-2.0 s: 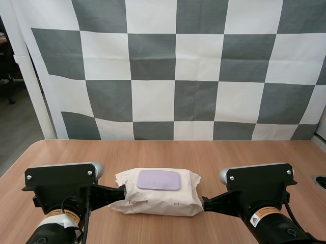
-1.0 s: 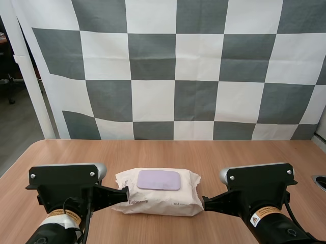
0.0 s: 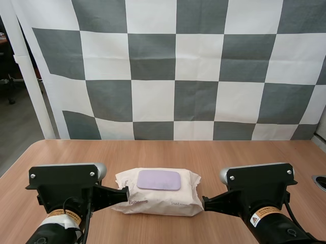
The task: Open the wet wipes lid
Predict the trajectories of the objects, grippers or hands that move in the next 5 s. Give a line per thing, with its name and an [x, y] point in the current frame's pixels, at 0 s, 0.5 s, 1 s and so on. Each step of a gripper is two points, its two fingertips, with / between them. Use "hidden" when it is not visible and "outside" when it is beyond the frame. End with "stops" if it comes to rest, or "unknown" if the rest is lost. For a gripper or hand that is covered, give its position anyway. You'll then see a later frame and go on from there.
wet wipes pack: [157, 192] [157, 192] [157, 192] [157, 192] [157, 192] [157, 192] [157, 192] [157, 192] [162, 191] [166, 189] [187, 188]
purple wipes lid: [159, 180] [159, 180] [159, 180] [159, 180] [159, 180] [159, 180] [159, 180] [159, 180] [164, 177] [168, 175] [185, 170]
robot's left gripper: [100, 174]/[100, 174] [102, 175]/[102, 175] [94, 158]/[94, 158] [42, 94]/[42, 94] [32, 79]/[32, 79] [94, 145]/[102, 148] [100, 172]/[121, 196] [120, 180]/[136, 203] [126, 193]/[139, 214] [144, 194]/[145, 196] [161, 185]/[162, 186]
robot's right gripper: [230, 182]/[230, 182] [227, 182]/[227, 182] [232, 178]/[232, 178] [251, 124]/[251, 124] [251, 124]/[251, 124] [225, 149]/[228, 147] [211, 160]/[235, 137] [209, 163]/[231, 139] [207, 165]/[228, 142] [205, 166]/[224, 143] [195, 186]/[206, 159]

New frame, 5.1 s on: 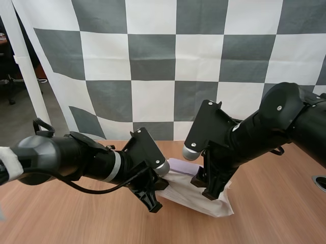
wet wipes pack: [192, 188] [199, 192] [198, 192] [197, 192] [195, 190] [193, 188] [194, 185] [194, 186] stops
purple wipes lid: [189, 169] [196, 169] [195, 170] [193, 170] [193, 169] [193, 167] [193, 163] [193, 164] [194, 165] [193, 160] [193, 168]
robot's left gripper: [164, 184]/[164, 185] [170, 183]/[171, 184] [173, 186]/[173, 187] [173, 187]/[173, 188] [172, 188]/[173, 189] [170, 186]/[171, 186] [171, 183]/[171, 183] [171, 183]/[171, 184] [172, 185]/[172, 186] [172, 185]/[173, 186] [172, 182]/[173, 183]
robot's right gripper: [195, 184]/[206, 157] [196, 176]/[205, 150] [198, 174]/[204, 156] [201, 162]/[202, 160] [202, 148]/[202, 148] [199, 157]/[199, 157] [199, 170]/[199, 170] [200, 176]/[200, 176] [197, 168]/[197, 168] [195, 156]/[195, 156] [193, 165]/[193, 165]

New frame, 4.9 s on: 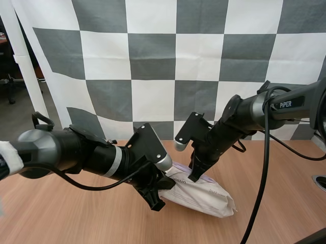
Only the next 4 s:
wet wipes pack: [194, 189] [193, 183] [188, 198] stops
purple wipes lid: [194, 169] [188, 161] [184, 167] stops
robot's left gripper: [172, 184]/[173, 184] [170, 178]/[170, 179] [167, 155]/[180, 177] [163, 127]/[178, 156] [140, 123]/[140, 123] [114, 158]/[114, 158] [101, 157]/[102, 157] [101, 174]/[101, 174] [100, 173]/[100, 173]
robot's right gripper: [193, 168]/[193, 168] [203, 130]/[203, 130] [217, 121]/[217, 121] [230, 98]/[230, 98] [236, 104]/[236, 104] [230, 142]/[230, 142] [227, 163]/[227, 163] [225, 177]/[225, 177] [228, 183]/[228, 183]

